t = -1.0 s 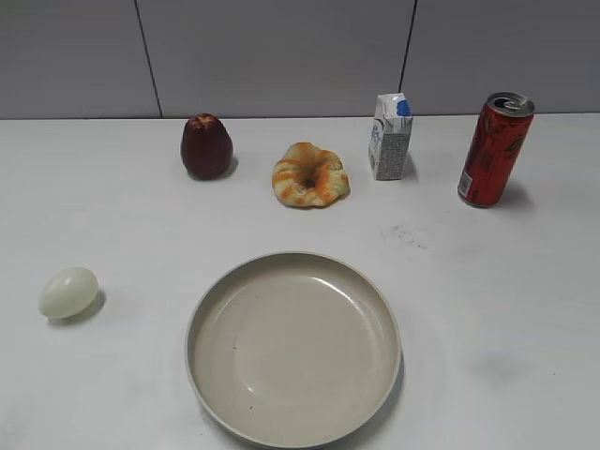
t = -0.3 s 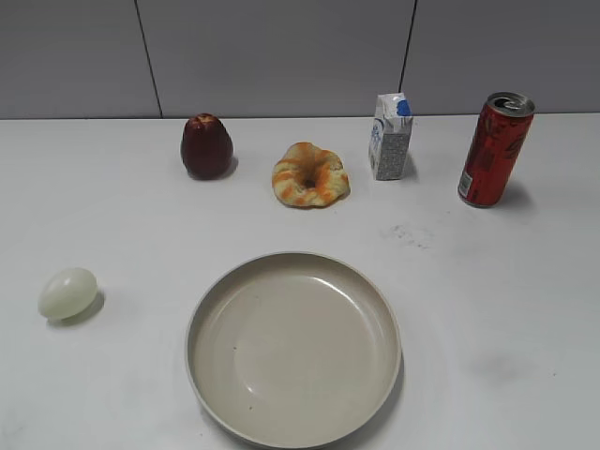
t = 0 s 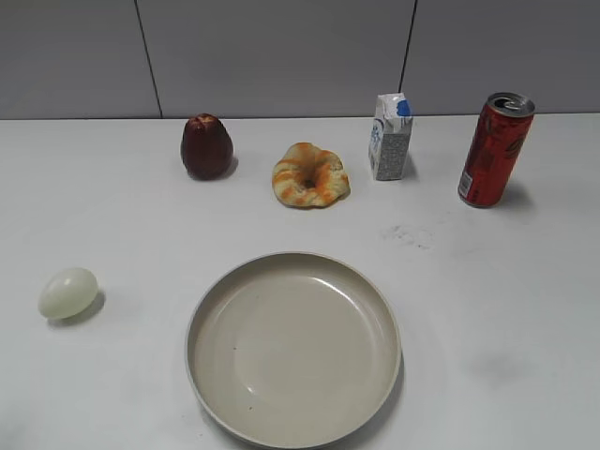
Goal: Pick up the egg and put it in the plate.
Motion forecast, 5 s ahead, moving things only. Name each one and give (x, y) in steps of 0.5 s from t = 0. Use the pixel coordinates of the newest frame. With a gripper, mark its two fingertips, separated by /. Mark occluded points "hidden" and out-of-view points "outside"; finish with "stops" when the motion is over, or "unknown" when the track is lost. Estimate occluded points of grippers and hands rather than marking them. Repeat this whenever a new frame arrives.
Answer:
pale white egg: (68, 293) (68, 293) (68, 293) hidden hidden hidden hidden (306, 348) stops
robot's left gripper: outside outside (52, 262)/(74, 291) (75, 292)/(95, 317) (97, 286)/(114, 306) (281, 247)/(296, 279) (314, 326)/(327, 367) (282, 302)/(297, 349) (92, 202)/(125, 216) outside outside

